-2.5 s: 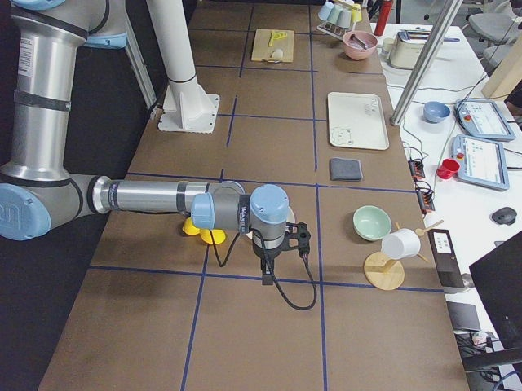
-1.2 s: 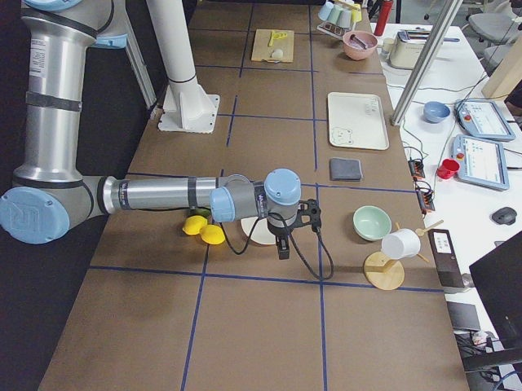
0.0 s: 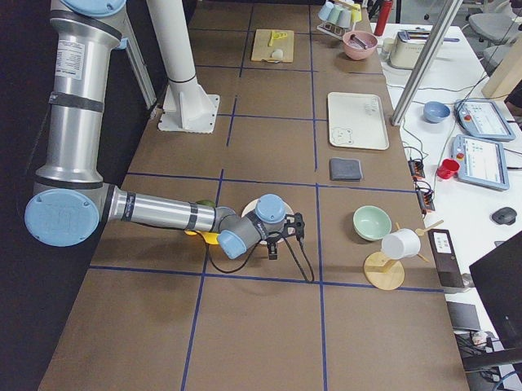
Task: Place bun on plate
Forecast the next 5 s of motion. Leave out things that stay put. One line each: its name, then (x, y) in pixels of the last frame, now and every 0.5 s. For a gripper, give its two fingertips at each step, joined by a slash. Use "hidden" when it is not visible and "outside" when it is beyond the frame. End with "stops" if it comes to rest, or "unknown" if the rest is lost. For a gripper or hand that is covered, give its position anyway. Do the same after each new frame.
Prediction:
round cream plate: (268, 221) (268, 214) (269, 207) (275, 186) (286, 150) (293, 123) (289, 116) (287, 115) (284, 114) stops
robot's right gripper: (271, 232)/(273, 253) (270, 237)/(271, 247) (271, 238)/(271, 239) (282, 212)/(282, 213) (303, 165)/(303, 166) (298, 139)/(298, 140) (288, 128)/(288, 128) (282, 124)/(282, 127) (292, 120)/(291, 134) (311, 142)/(312, 160) (305, 196)/(311, 218)

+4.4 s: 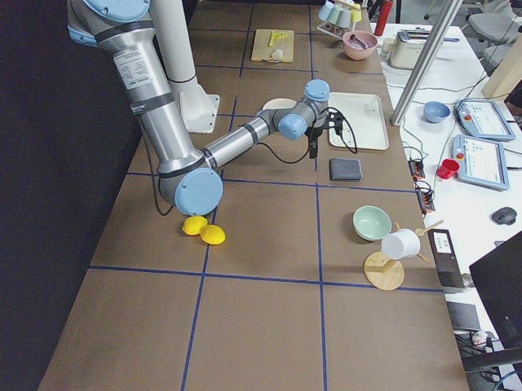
small white bun: (277, 55) (277, 55) (277, 55) (277, 55) (277, 55) (277, 55) (277, 55) (277, 55) (277, 55) (279, 57) (282, 64)
robot's left gripper: outside outside outside outside (302, 8)/(297, 14) (294, 30)/(292, 36) (285, 43)/(283, 51) (282, 47)/(280, 55) (281, 51)/(279, 56) (281, 54)/(280, 56) (288, 60)/(288, 62)
robot's right gripper: (309, 136)/(310, 153) (308, 187)/(314, 207) (292, 229)/(296, 255) (283, 239)/(287, 267) stops

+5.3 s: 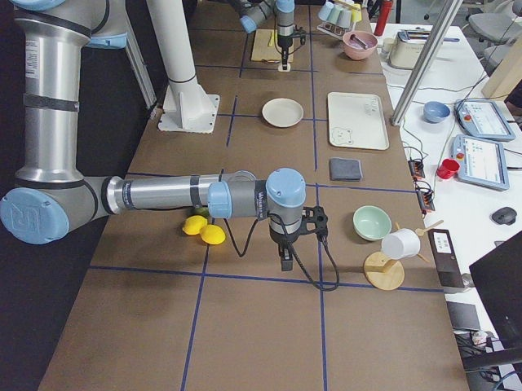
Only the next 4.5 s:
small white bun: (284, 68) (279, 103) (280, 110) stops
robot's left gripper: (286, 70)/(286, 72) (281, 100)/(281, 103) (284, 111)/(285, 115) (284, 104)/(286, 115) (287, 79)/(286, 89) (296, 36)/(291, 44) (300, 4)/(295, 11) outside/(288, 5) outside outside

